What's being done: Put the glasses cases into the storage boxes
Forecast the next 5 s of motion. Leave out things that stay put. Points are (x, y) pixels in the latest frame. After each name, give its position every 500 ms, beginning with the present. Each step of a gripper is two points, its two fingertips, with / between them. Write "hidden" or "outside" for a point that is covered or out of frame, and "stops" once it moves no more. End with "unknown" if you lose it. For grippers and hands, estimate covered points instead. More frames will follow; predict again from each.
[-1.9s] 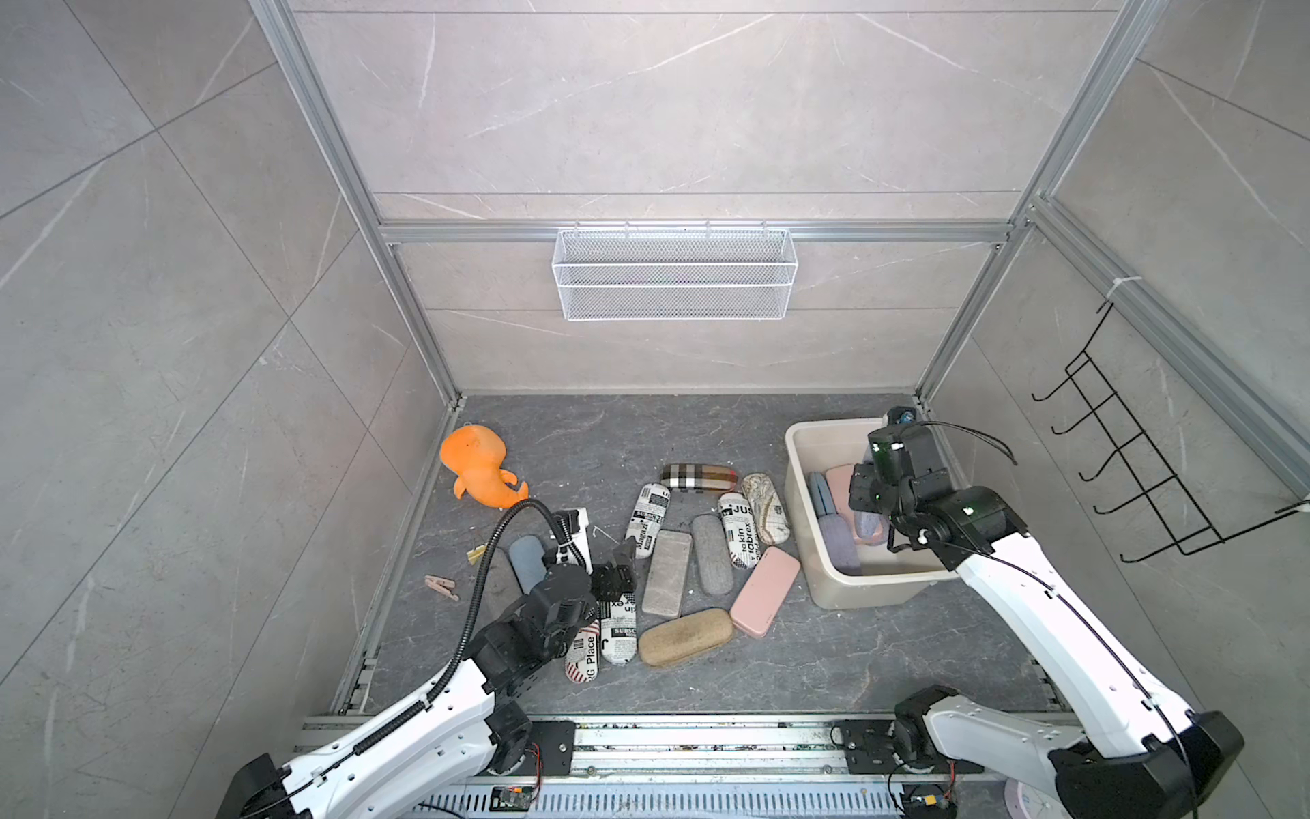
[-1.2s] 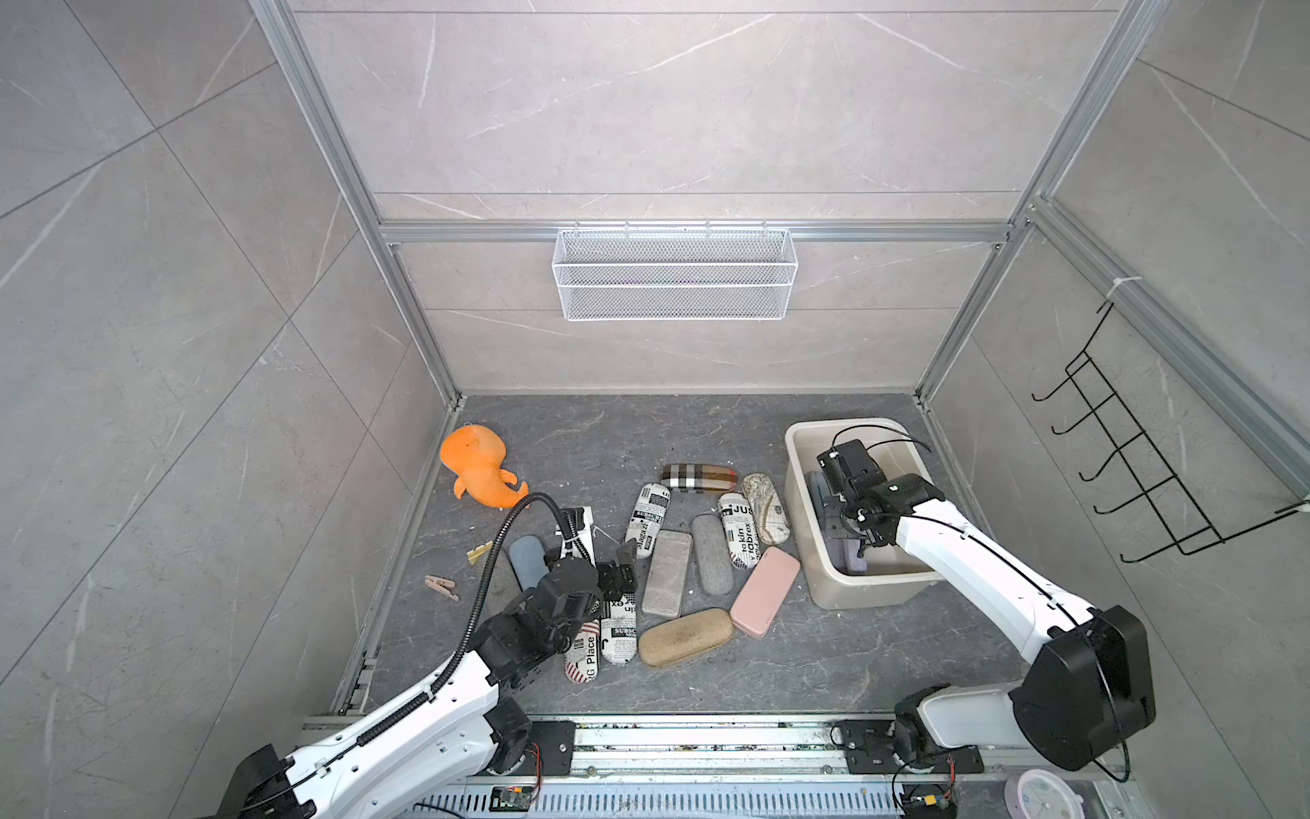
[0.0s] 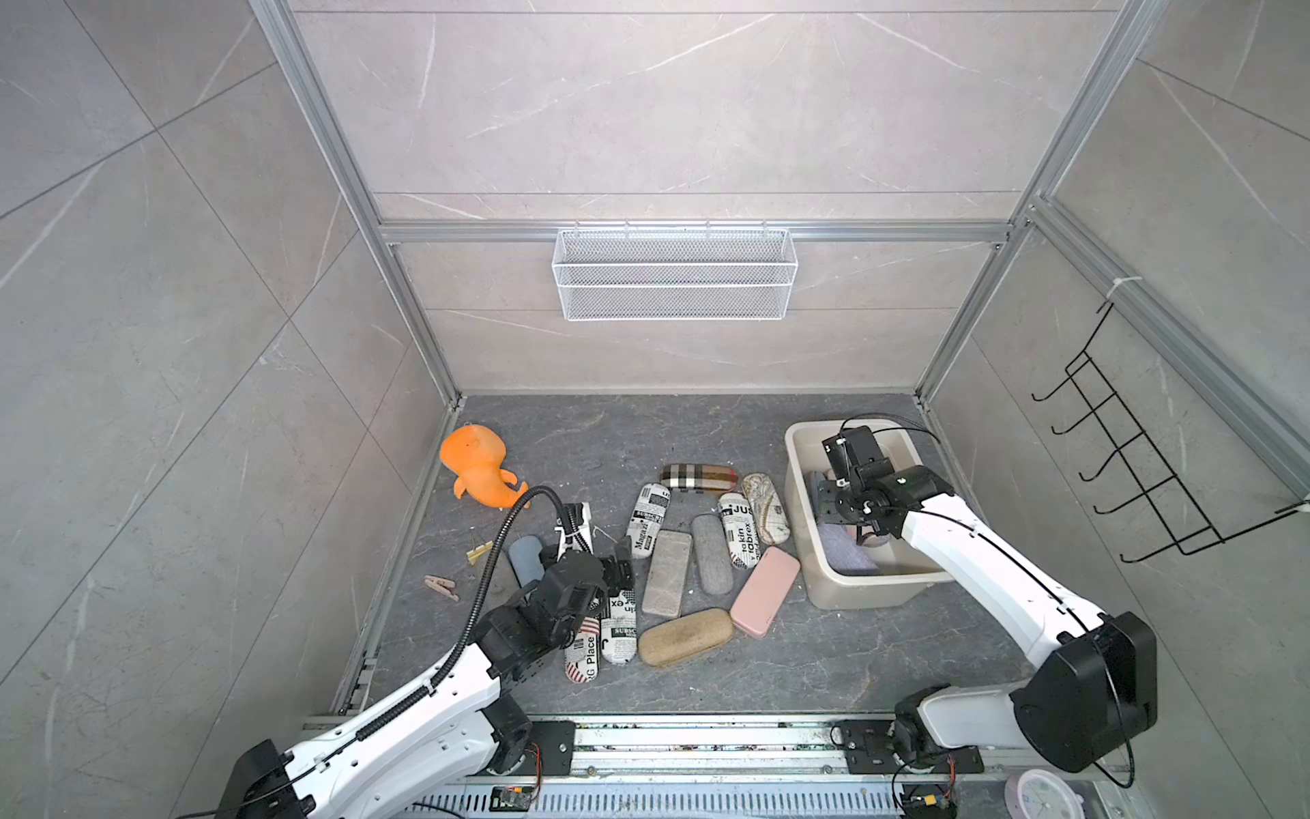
light blue glasses case: (532, 569) (540, 581) (548, 580) (557, 572) (563, 567) (572, 553) (598, 504) (659, 508) (663, 506) stops
robot's left gripper: (577, 541)/(628, 539) (511, 574)/(561, 546) (524, 588)/(565, 564) (540, 571)/(575, 557) (544, 573)/(582, 559) (552, 570)/(582, 560) (595, 523)/(626, 518) (651, 526)/(679, 533) (654, 523)/(683, 531) stops
robot's right gripper: (829, 503)/(852, 504) (793, 481)/(830, 482) (789, 486)/(819, 486) (787, 487)/(817, 486) (785, 487)/(816, 487) (775, 480)/(805, 478) (748, 479)/(776, 476) (723, 484)/(748, 481) (714, 483)/(740, 481) (691, 478)/(718, 476) (668, 493)/(686, 492)

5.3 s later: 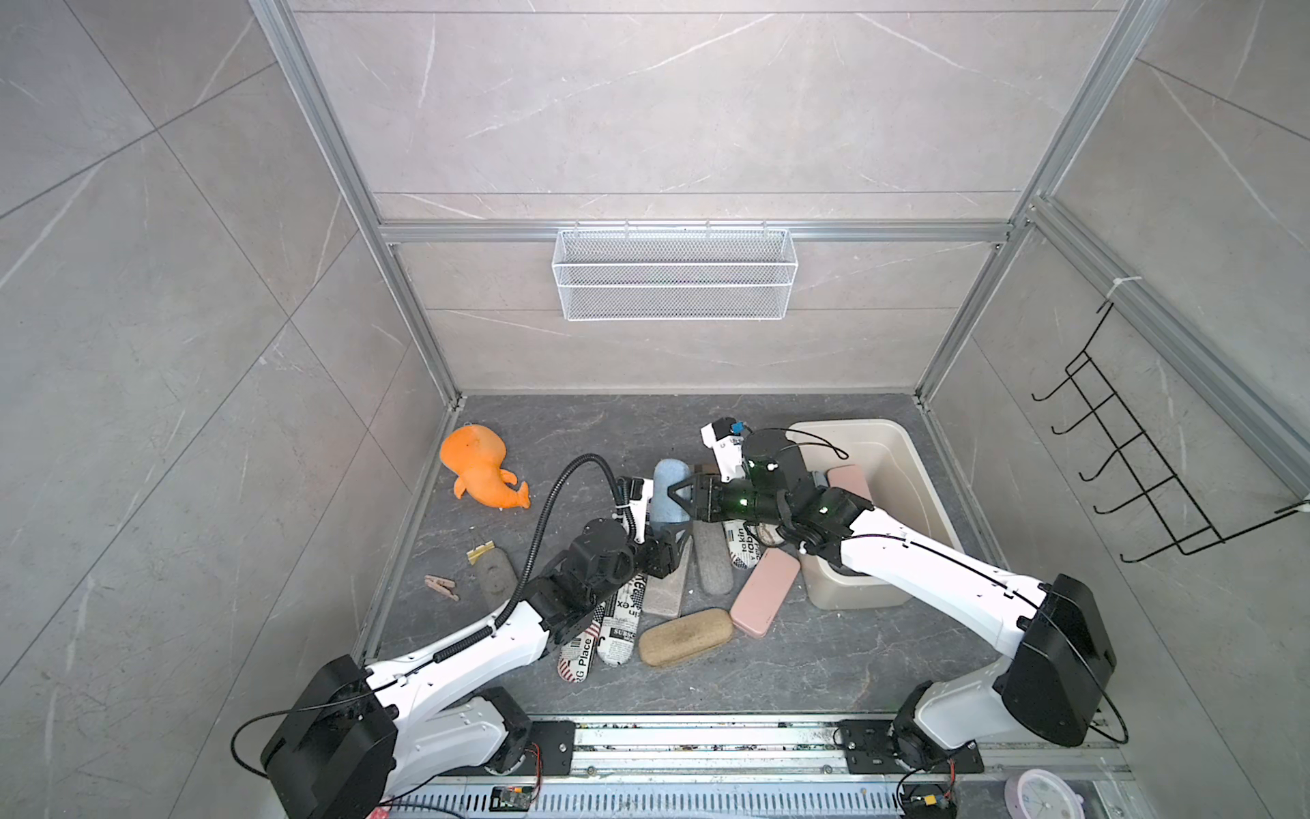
light blue glasses case: (669, 502) (674, 498) (682, 491) (826, 472) (873, 523) (869, 541) stops
robot's left gripper: (664, 519)/(692, 527) (666, 519)/(694, 528) (651, 514)/(695, 527) (617, 519)/(665, 529) (623, 522)/(672, 532) (615, 522)/(665, 531) (596, 522)/(648, 525) (495, 567)/(544, 532) (481, 619)/(522, 577) (490, 624)/(525, 586) (498, 618)/(526, 588)
robot's right gripper: (668, 492)/(683, 491) (662, 494)/(679, 493) (674, 478)/(690, 477) (822, 441)/(844, 443) (872, 493)/(896, 495) (856, 520)/(880, 520) (838, 507)/(873, 508) (808, 478)/(850, 481) stops

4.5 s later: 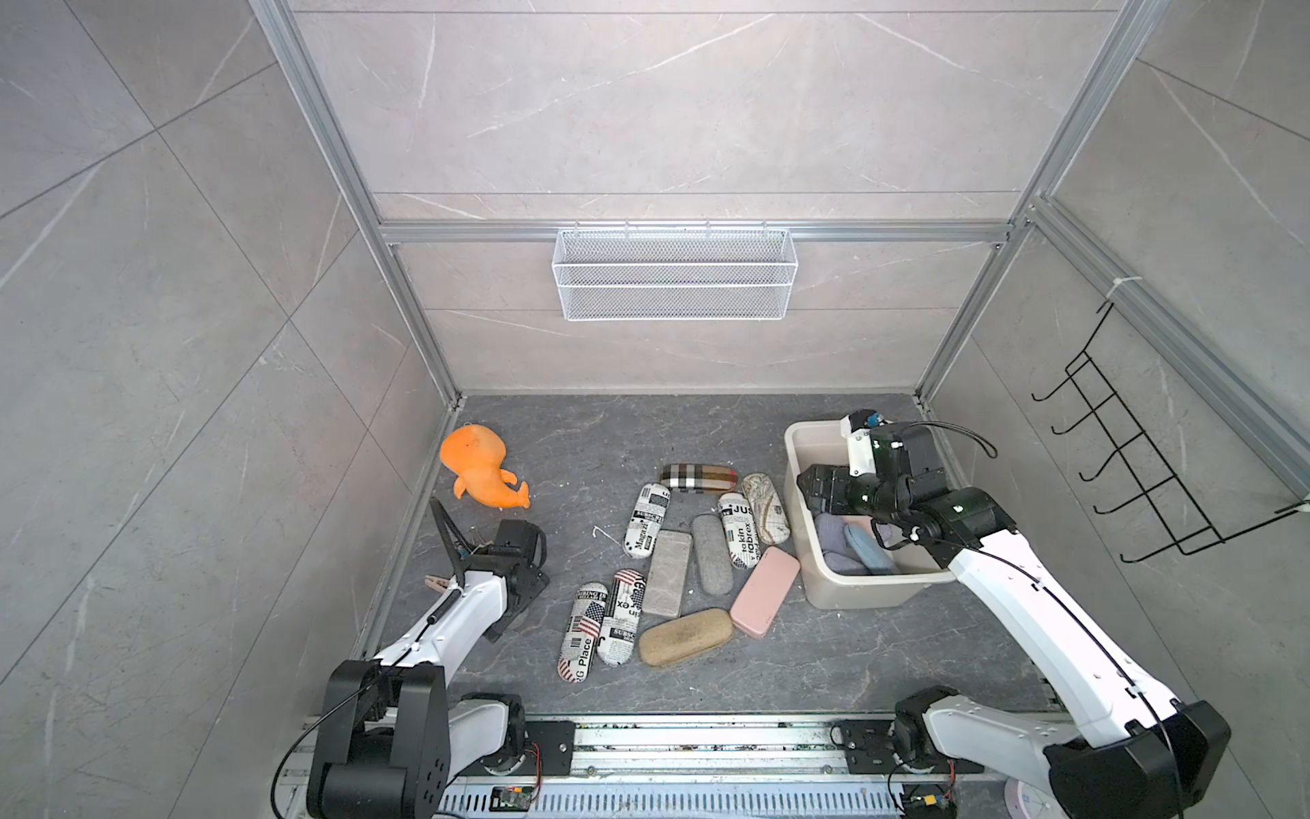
grey fabric glasses case: (506, 596) (510, 588) (514, 580) (566, 545) (649, 491) (684, 492) (697, 494) (707, 492) (722, 472) (771, 459) (844, 465)
robot's left gripper: (490, 624)/(525, 586) (498, 618)/(526, 588) (511, 600)/(536, 576) (559, 560)/(588, 546) (641, 513)/(672, 510) (675, 517)/(704, 519) (697, 519)/(724, 524) (698, 519)/(725, 524) (682, 514)/(725, 524) (620, 530)/(669, 534) (604, 539)/(655, 541)
robot's right gripper: (798, 480)/(844, 482) (799, 479)/(843, 480) (800, 479)/(843, 480) (786, 480)/(825, 480) (777, 462)/(812, 466) (753, 471)/(780, 476) (709, 476)/(731, 480) (699, 479)/(714, 481) (703, 466)/(716, 467) (788, 421)/(804, 423) (847, 439)/(866, 441)

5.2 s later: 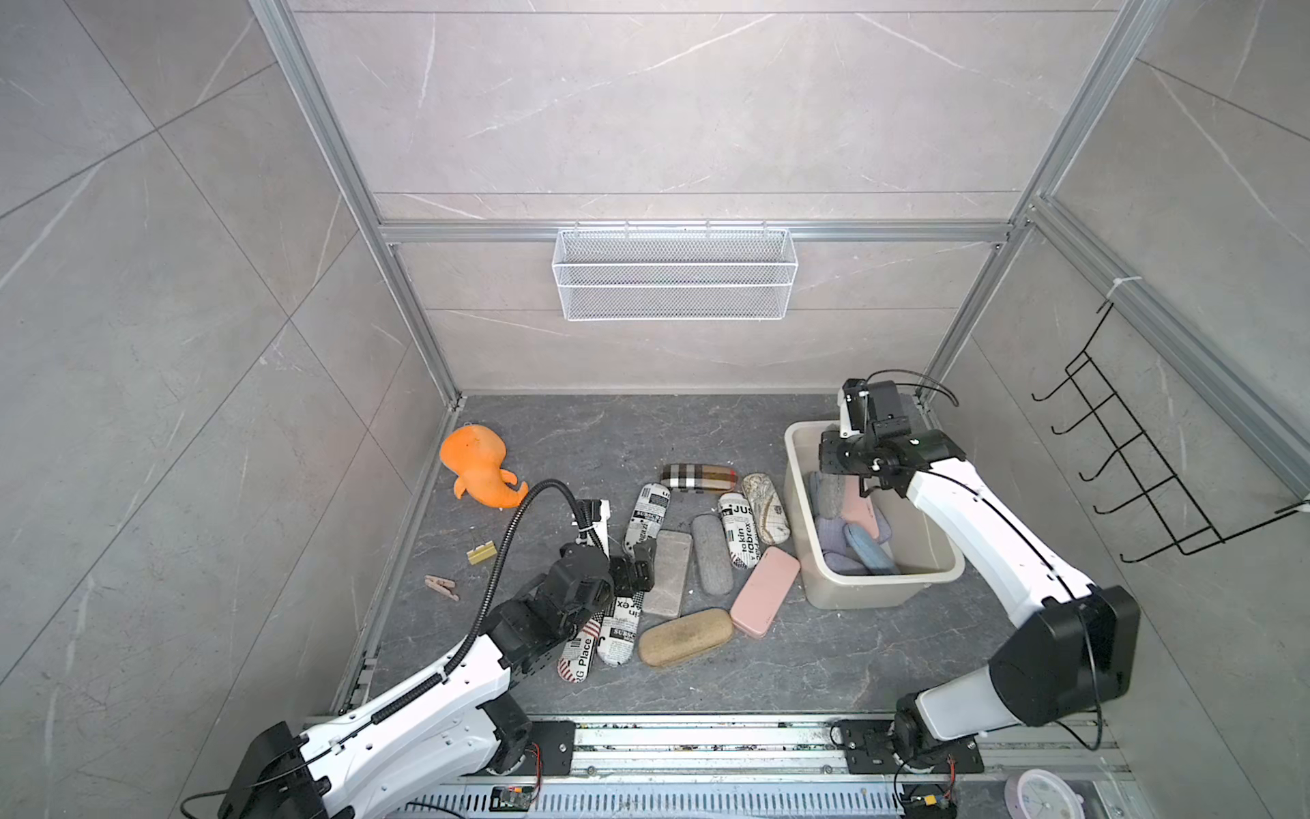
newspaper and flag print glasses case: (581, 633) (581, 633) (581, 633) (581, 633) (582, 635) (581, 637) (571, 639) (573, 614) (575, 595) stops
robot's left gripper: (603, 541)/(654, 543) (597, 545)/(648, 545) (596, 543)/(649, 543) (559, 573)/(613, 561) (555, 629)/(598, 613) (557, 636)/(598, 618) (550, 641)/(587, 622) (554, 606)/(584, 592) (556, 575)/(603, 559) (552, 618)/(591, 601) (556, 620)/(586, 607)
robot's right gripper: (825, 451)/(842, 452) (797, 469)/(821, 470) (799, 460)/(825, 461) (791, 472)/(819, 473) (787, 476)/(815, 476) (783, 479)/(812, 478) (780, 480)/(810, 479) (779, 480)/(809, 478) stops

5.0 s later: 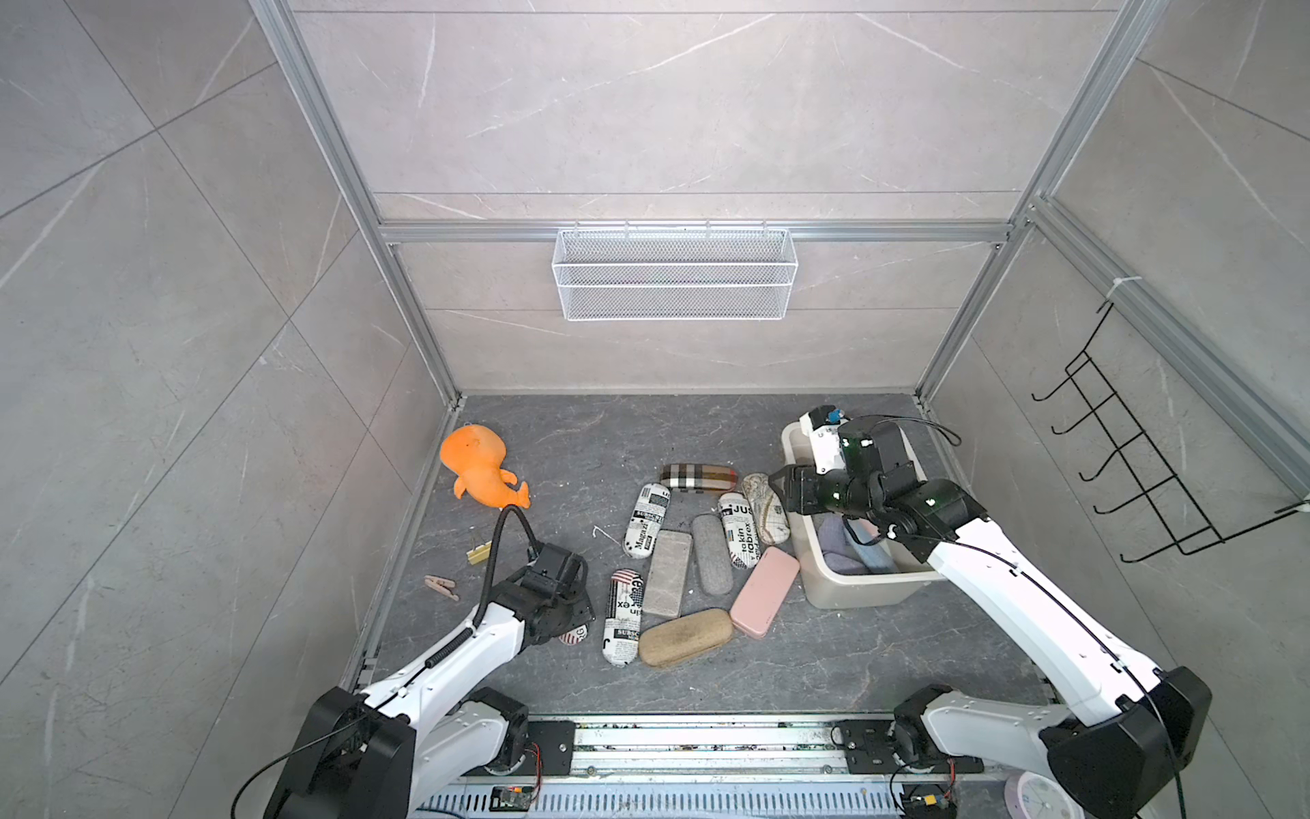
newspaper and flag print glasses case: (569, 598) (603, 554) (641, 528) (657, 520) (655, 516) (650, 509) (702, 481) (802, 461) (845, 469) (839, 483) (837, 485)
robot's left gripper: (556, 620)/(586, 607) (588, 572)/(616, 566) (642, 546)/(668, 550) (651, 534)/(676, 540) (650, 530)/(676, 536) (634, 529)/(675, 538) (610, 546)/(652, 552) (593, 560)/(637, 561) (563, 576)/(611, 561) (559, 581)/(607, 563) (561, 552)/(613, 534)
robot's right gripper: (769, 481)/(799, 478) (732, 486)/(757, 483) (660, 504)/(689, 499) (653, 494)/(677, 492) (650, 496)/(668, 495) (646, 498)/(663, 497) (670, 465)/(688, 464) (832, 423)/(854, 426) (851, 443)/(872, 444) (824, 455)/(847, 456) (815, 453)/(845, 456)

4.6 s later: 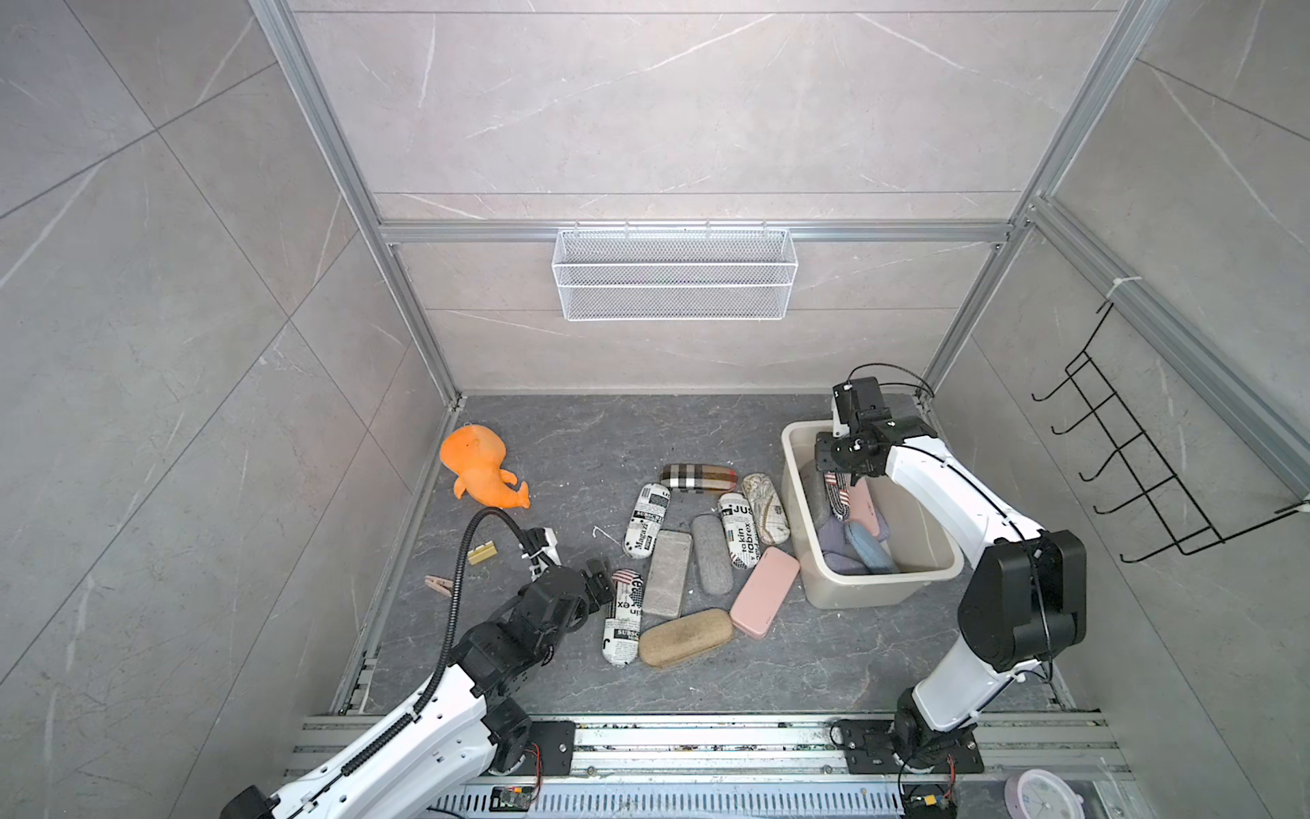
newspaper and flag print glasses case: (622, 616) (622, 616) (622, 616) (622, 616) (621, 615) (620, 614) (608, 588) (610, 555) (643, 531) (659, 520) (704, 493)
robot's left gripper: (559, 579)/(607, 561) (561, 543)/(615, 525) (587, 569)/(631, 560) (596, 624)/(644, 621) (595, 632)/(638, 628) (598, 631)/(636, 626) (591, 605)/(625, 602) (591, 573)/(623, 573) (644, 546)/(674, 550) (653, 538)/(682, 542) (636, 536)/(682, 543)
robot's right gripper: (819, 456)/(844, 457) (817, 450)/(848, 454) (812, 465)/(838, 469) (795, 493)/(836, 499) (791, 501)/(830, 506) (792, 501)/(830, 506) (776, 501)/(810, 505) (731, 493)/(758, 492) (666, 519)/(696, 506) (653, 510)/(674, 502) (652, 497)/(668, 492)

